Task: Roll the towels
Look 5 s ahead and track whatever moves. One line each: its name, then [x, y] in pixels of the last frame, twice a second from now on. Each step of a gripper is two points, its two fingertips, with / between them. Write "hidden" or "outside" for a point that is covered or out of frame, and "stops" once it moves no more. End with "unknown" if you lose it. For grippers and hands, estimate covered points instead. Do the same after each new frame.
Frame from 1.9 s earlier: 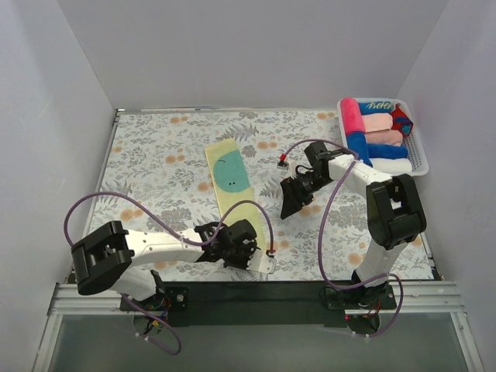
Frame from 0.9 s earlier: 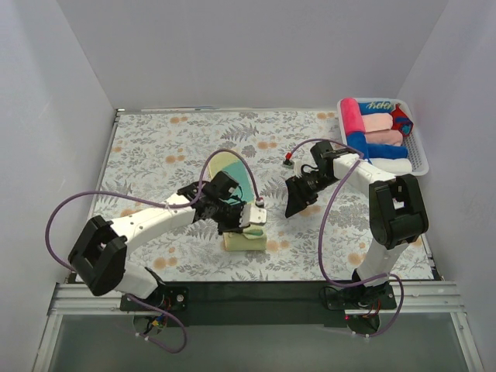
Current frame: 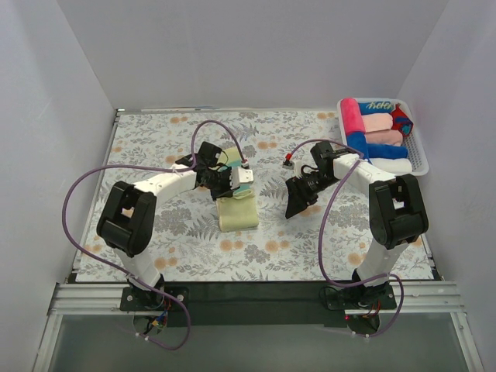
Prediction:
yellow and teal towel: [235, 190] [234, 189] [233, 188] [232, 187] [232, 186] [231, 187] [232, 188] [233, 194] [235, 206] [235, 208] [235, 204]
robot's left gripper: [232, 194]/[232, 196] [228, 193]/[228, 195] [227, 189]/[228, 191] [226, 185]/[227, 192] [224, 177]/[226, 190] [229, 221]/[226, 238] [231, 222]/[229, 235] [231, 230]/[231, 232] [230, 247]/[229, 249] [229, 226]/[229, 229] [231, 220]/[230, 222]
robot's right gripper: [286, 216]/[292, 212] [286, 217]/[291, 213] [285, 217]/[291, 213] [285, 217]/[291, 213] [266, 191]/[270, 187] [239, 223]/[242, 221] [239, 222]/[241, 221] [245, 204]/[248, 202] [237, 205]/[240, 203] [238, 223]/[240, 221] [241, 205]/[246, 200]

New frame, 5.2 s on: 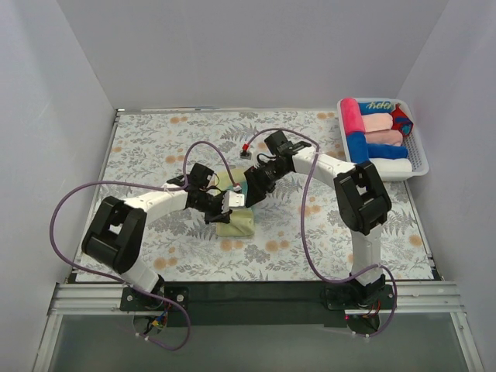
yellow and teal towel: [235, 203] [235, 203] [235, 202] [235, 202] [235, 203] [238, 212] [237, 216] [236, 216] [237, 218] [239, 221] [240, 222]
robot's left gripper: [230, 220]/[230, 222] [231, 218]/[231, 221] [225, 208]/[224, 223] [234, 219]/[231, 235] [234, 223]/[232, 235] [236, 238]/[235, 241] [236, 243]/[235, 245] [236, 242]/[236, 243] [233, 236]/[233, 238] [206, 204]/[208, 218] [227, 233]/[222, 251]
robot's right gripper: [245, 205]/[251, 200] [246, 217]/[249, 213] [246, 225]/[247, 224] [246, 225]/[246, 224] [245, 225]/[246, 225] [262, 204]/[269, 200] [268, 218]/[273, 205] [242, 250]/[242, 234] [241, 244]/[241, 243] [245, 248]/[245, 247] [241, 246]/[241, 246]

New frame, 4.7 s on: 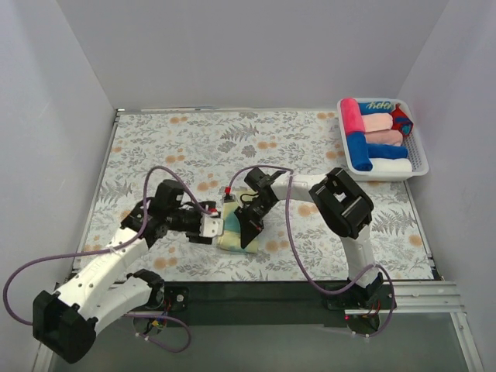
yellow and teal towel: [239, 222] [241, 222] [243, 223] [243, 223] [242, 223] [241, 226] [241, 233] [243, 233] [244, 235] [246, 242] [245, 253]
robot's left gripper: [219, 215]/[217, 234] [234, 240]/[228, 256] [238, 241]/[237, 244] [239, 243]/[238, 246] [241, 243]/[240, 244] [237, 240]/[236, 241] [209, 199]/[210, 213] [219, 229]/[214, 252] [239, 245]/[233, 259] [242, 252]/[240, 256] [243, 254]/[242, 257]
robot's right gripper: [241, 247]/[241, 246] [241, 245]/[241, 245] [247, 233]/[250, 233] [272, 205]/[278, 193] [254, 243]/[255, 223] [248, 244]/[248, 242] [250, 253]/[250, 251] [247, 253]/[247, 252] [247, 251]/[247, 251] [256, 235]/[259, 231] [278, 207]/[284, 191]

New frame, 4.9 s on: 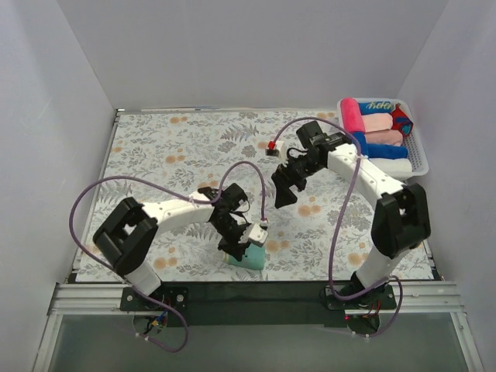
yellow and teal towel: [246, 253] [245, 250] [244, 246] [243, 245] [243, 244] [246, 244] [250, 244] [254, 244] [254, 241] [253, 237] [250, 240]
robot's left gripper: [242, 257]/[241, 260] [242, 246]/[242, 247] [241, 244]/[241, 244] [236, 235]/[236, 237] [199, 192]/[204, 209] [227, 231]/[221, 255] [246, 239]/[239, 252] [250, 241]/[247, 247] [251, 239]/[249, 245] [252, 235]/[250, 239] [248, 238]/[247, 241]
robot's right gripper: [275, 206]/[281, 190] [276, 223]/[280, 208] [250, 254]/[249, 233] [248, 246]/[248, 243] [251, 250]/[251, 248] [250, 249]/[250, 249] [251, 248]/[251, 248] [255, 244]/[256, 245] [296, 200]/[301, 189] [270, 234]/[271, 215] [256, 248]/[256, 230]

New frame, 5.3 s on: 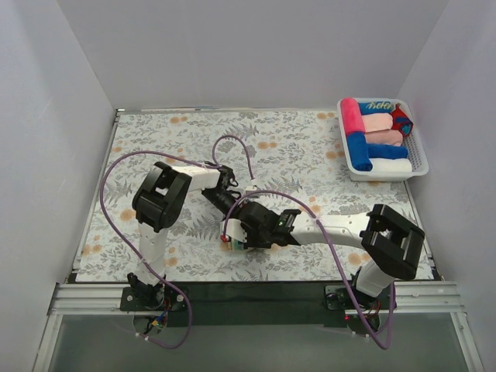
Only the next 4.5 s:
yellow and teal towel: [250, 240] [271, 226] [360, 120] [387, 136] [384, 149] [376, 153] stops
robot's left gripper: [247, 238]/[246, 241] [218, 197]/[220, 207] [216, 175]/[221, 193] [217, 182]/[222, 199] [217, 182]/[223, 199] [217, 184]/[223, 200] [216, 185]/[222, 201] [215, 183]/[222, 200] [201, 164]/[213, 180] [176, 180]/[193, 200]
robot's right gripper: [255, 241]/[255, 238] [278, 230]/[278, 226] [360, 129]/[364, 128] [388, 144]/[392, 144] [384, 155]/[388, 155] [373, 163]/[376, 163] [371, 162]/[379, 163] [370, 161]/[386, 161] [362, 143]/[390, 136] [312, 211]/[330, 198]

